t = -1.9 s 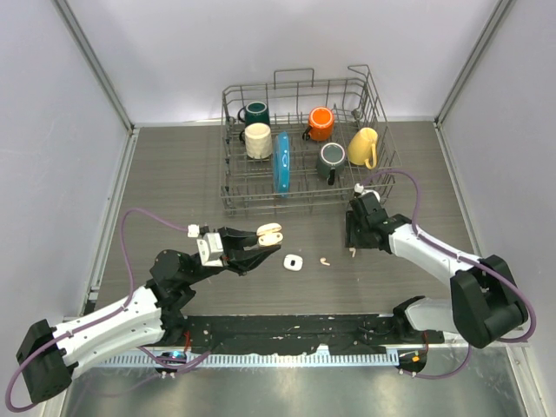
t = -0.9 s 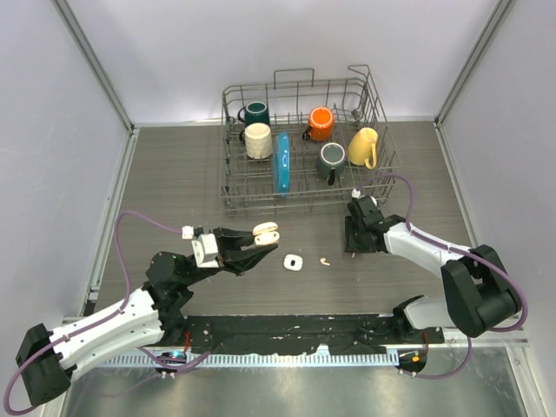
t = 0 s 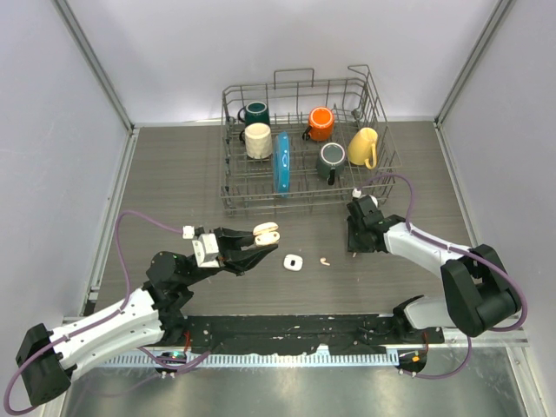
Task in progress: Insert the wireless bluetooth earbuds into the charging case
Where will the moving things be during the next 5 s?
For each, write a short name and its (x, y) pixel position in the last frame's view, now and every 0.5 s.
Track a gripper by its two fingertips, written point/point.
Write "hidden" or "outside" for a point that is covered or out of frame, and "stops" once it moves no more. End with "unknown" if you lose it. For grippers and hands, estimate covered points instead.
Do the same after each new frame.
cream charging case: (266, 234) (266, 233) (271, 229) (273, 227) (274, 225) (275, 224) stops
cream earbud: (354, 253) (352, 249) hidden (299, 211) (294, 209) (289, 213) (284, 216) (283, 219) (283, 221) stops
robot's left gripper: (273, 234)/(277, 244) (273, 233)/(277, 242) (277, 231)/(281, 239) (278, 229)/(282, 237) (279, 227)/(283, 235) (281, 222)/(285, 230) stops
robot's right gripper: (351, 248)/(358, 248) (350, 243)/(356, 244) (334, 212)/(340, 211) (297, 211)/(303, 208) (290, 209)/(297, 206) (286, 215)/(292, 212) (284, 213)/(291, 210) (284, 216)/(290, 213) (283, 220)/(289, 216) (284, 221)/(290, 217) (280, 224)/(286, 219)

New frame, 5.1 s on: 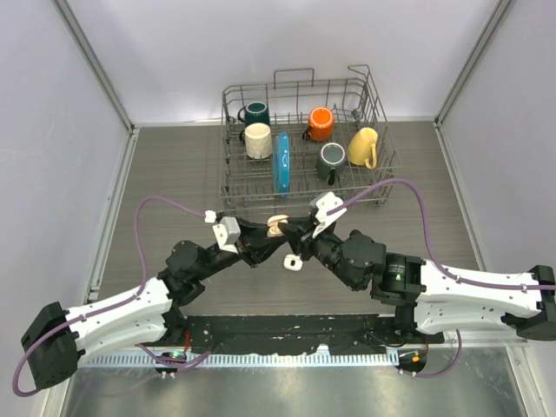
robot's right gripper: (280, 224)/(286, 219) (282, 222)/(288, 218) (284, 220)/(290, 216) (283, 222)/(289, 218) (283, 226)/(289, 221) (283, 227)/(289, 223) (274, 229)/(289, 217) (277, 222)/(303, 208) (289, 198)/(309, 196) (281, 219)/(294, 214) (279, 221)/(289, 217)

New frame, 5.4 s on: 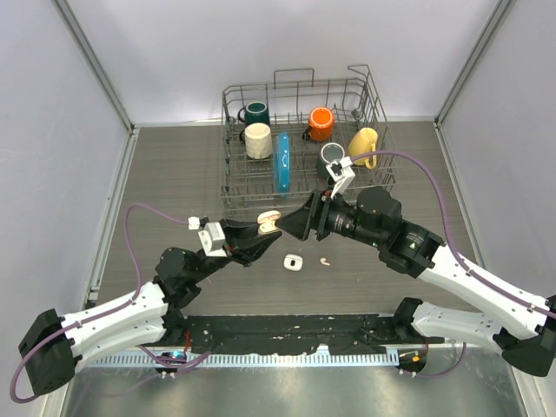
robot's right gripper: (277, 221)/(290, 217) (270, 225)/(282, 223) (266, 225)/(271, 225) (266, 226)/(271, 225) (269, 228)/(275, 226) (271, 227)/(283, 223) (298, 207)/(314, 205) (317, 239)/(330, 239) (319, 258)/(331, 257) stops

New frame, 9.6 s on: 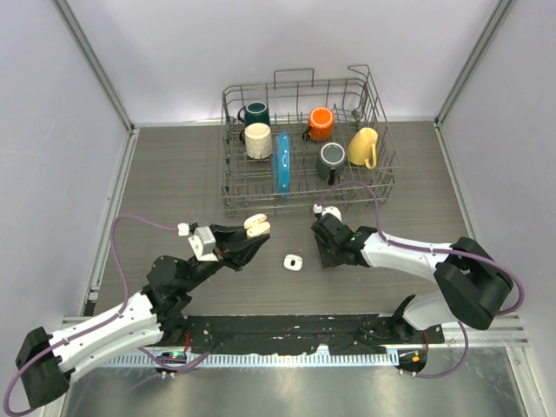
cream earbud: hidden hidden hidden hidden (328, 264) (328, 264) (328, 264) (328, 264) hidden (307, 218) (274, 226)
robot's right gripper: (325, 261)/(333, 258) (326, 260)/(331, 259) (322, 260)/(334, 257) (323, 260)/(331, 257) (322, 260)/(330, 258) (321, 261)/(330, 258) (322, 262)/(331, 259) (325, 260)/(331, 259) (324, 225)/(330, 225) (309, 211)/(313, 210) (271, 229)/(275, 225)

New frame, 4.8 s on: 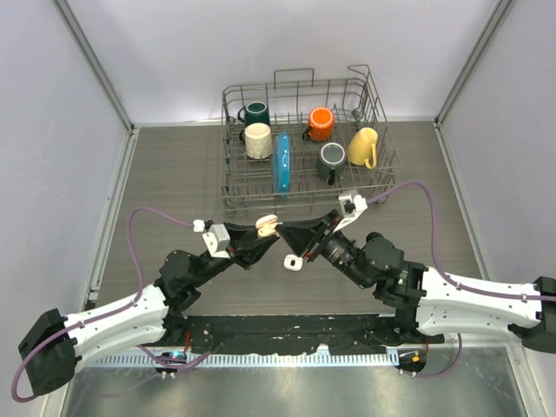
cream earbud: (277, 225) (266, 228) (262, 231) (263, 230) (263, 229) (262, 230) (262, 231) (260, 231) stops
robot's right gripper: (278, 224)/(282, 222) (269, 223)/(273, 220) (265, 227)/(270, 223) (264, 228)/(269, 224) (266, 224)/(271, 220) (263, 225)/(268, 222) (264, 228)/(269, 225) (263, 226)/(268, 223) (258, 225)/(270, 218) (258, 224)/(273, 214) (294, 201)/(322, 197)

